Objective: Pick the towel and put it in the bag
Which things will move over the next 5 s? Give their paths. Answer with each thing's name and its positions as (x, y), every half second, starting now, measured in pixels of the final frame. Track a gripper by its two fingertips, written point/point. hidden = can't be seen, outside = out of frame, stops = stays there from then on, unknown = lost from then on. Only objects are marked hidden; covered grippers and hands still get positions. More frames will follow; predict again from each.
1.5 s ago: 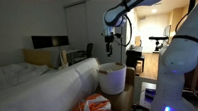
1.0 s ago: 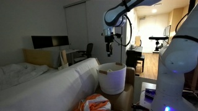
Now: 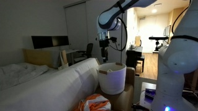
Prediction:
gripper: (107, 61)/(105, 62) (101, 68)/(98, 73) (100, 81)/(96, 87) (98, 88)/(97, 95) (97, 87)/(97, 94) (97, 88)/(97, 95) (99, 92)/(100, 100) (96, 92)/(97, 99) (95, 94)/(96, 100) (97, 102)/(99, 108) (93, 100)/(95, 107)

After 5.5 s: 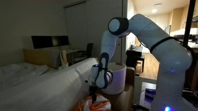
orange and white striped towel: (93, 105) (93, 105) (93, 106) (93, 106) (93, 106) (93, 106) (92, 104) (90, 101) (87, 97) (84, 92) (81, 89)
gripper: (90, 96)/(93, 103) (94, 101)/(97, 107) (95, 104)/(98, 110) (95, 107)/(96, 110) (96, 108)/(96, 109) (95, 108)/(95, 109) (92, 101)/(92, 102) (88, 91)/(88, 92) (85, 82)/(85, 83) (83, 73)/(83, 73) (84, 73)/(84, 74)

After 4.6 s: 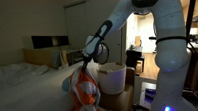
orange and white striped towel: (84, 92) (81, 89) (78, 86) (76, 80) (74, 71) (73, 62) (73, 53) (74, 44) (79, 40) (84, 37) (87, 36)
gripper: (83, 72)/(83, 73) (84, 74)/(84, 74) (76, 64)/(76, 64) (71, 51)/(70, 52) (68, 37)/(67, 37) (70, 26)/(69, 26) (69, 16)/(68, 16) (72, 8)/(71, 9) (76, 3)/(75, 3) (83, 0)/(82, 1) outside

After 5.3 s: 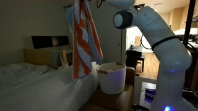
orange and white striped towel: (85, 38) (88, 40) (97, 38) (100, 40) (104, 43) (107, 46) (107, 47) (107, 48) (108, 51) (108, 53) (108, 54)
gripper: (83, 2)/(82, 3) (89, 5)/(88, 6) (94, 5)/(94, 5) (101, 7)/(100, 7) (105, 14)/(105, 14) (108, 18)/(107, 19) (107, 19)/(107, 19) (108, 20)/(107, 21) (108, 23)/(107, 23) (107, 27)/(107, 27) (108, 29)/(108, 29)

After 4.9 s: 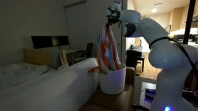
orange and white striped towel: (108, 54) (109, 55) (109, 56) (108, 60) (109, 63) (109, 65) (110, 67) (110, 69) (110, 70) stops
gripper: (108, 28)/(107, 29) (109, 31)/(108, 31) (109, 32)/(108, 32) (108, 38)/(107, 38) (106, 43)/(106, 43) (107, 45)/(107, 45) (109, 51)/(109, 51) (109, 59)/(109, 59) (109, 64)/(109, 64) (109, 66)/(109, 66) (110, 66)/(111, 67)

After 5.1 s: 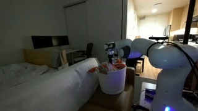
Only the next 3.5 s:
gripper: (110, 65)/(111, 67) (109, 64)/(111, 66) (108, 61)/(110, 63) (106, 57)/(107, 59) (102, 52)/(103, 54) (99, 47)/(97, 48) (97, 41)/(93, 42) (96, 40)/(93, 41)

